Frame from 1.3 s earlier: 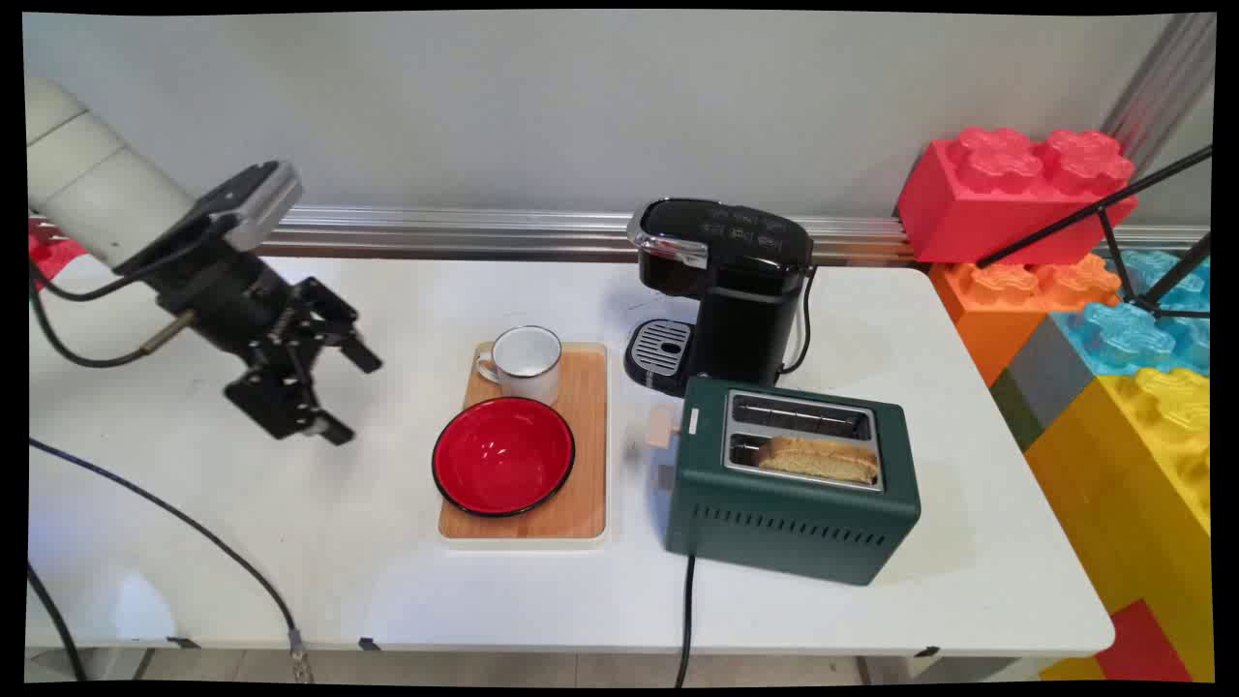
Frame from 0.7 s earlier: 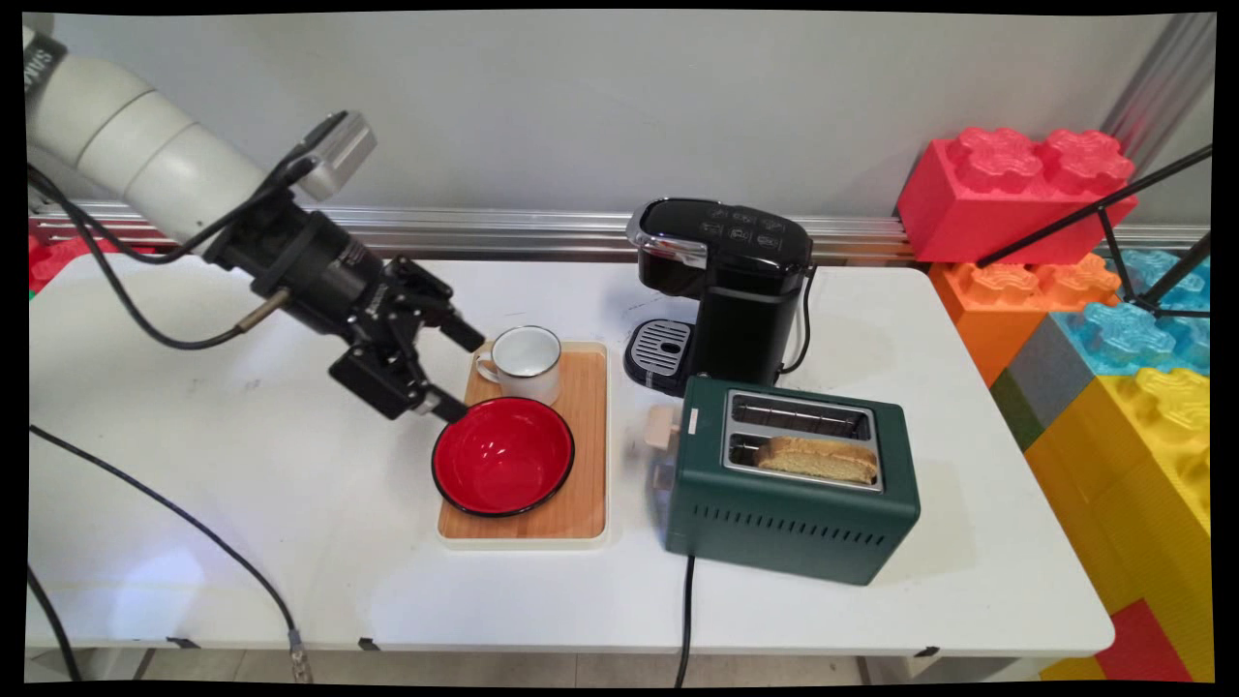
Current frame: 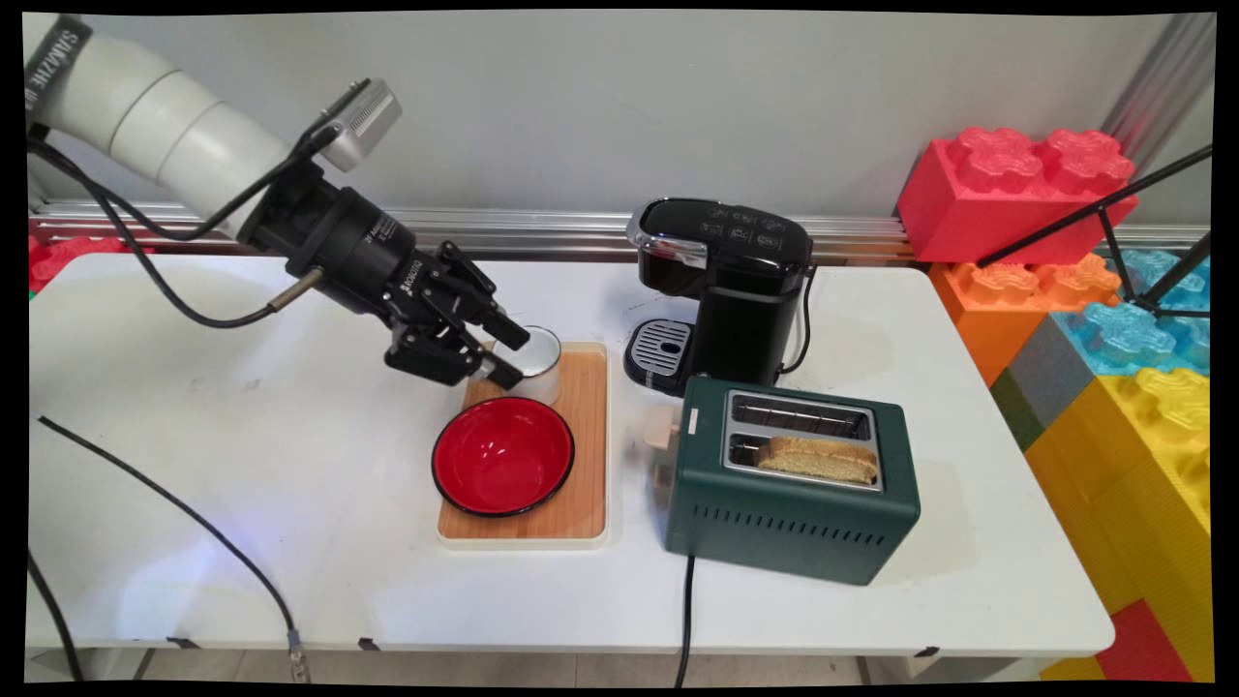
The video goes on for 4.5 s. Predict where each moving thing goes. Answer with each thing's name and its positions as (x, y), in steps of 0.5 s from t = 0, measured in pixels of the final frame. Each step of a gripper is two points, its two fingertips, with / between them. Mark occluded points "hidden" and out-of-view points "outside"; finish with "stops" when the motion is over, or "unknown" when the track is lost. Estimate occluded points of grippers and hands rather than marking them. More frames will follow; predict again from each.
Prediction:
beige toaster lever: (658, 426) (658, 426) (658, 426) (658, 426) (658, 426) (658, 426) (658, 427) (657, 435) (655, 446) (654, 455)
black robot gripper: (517, 381)/(525, 341) (545, 368)/(551, 357) (584, 379)/(591, 367) (615, 398)/(620, 386) (637, 409)/(643, 398) (650, 416)/(656, 404) (658, 422)/(664, 411) (662, 428)/(669, 416) (659, 438)/(667, 427) (657, 447)/(665, 435)

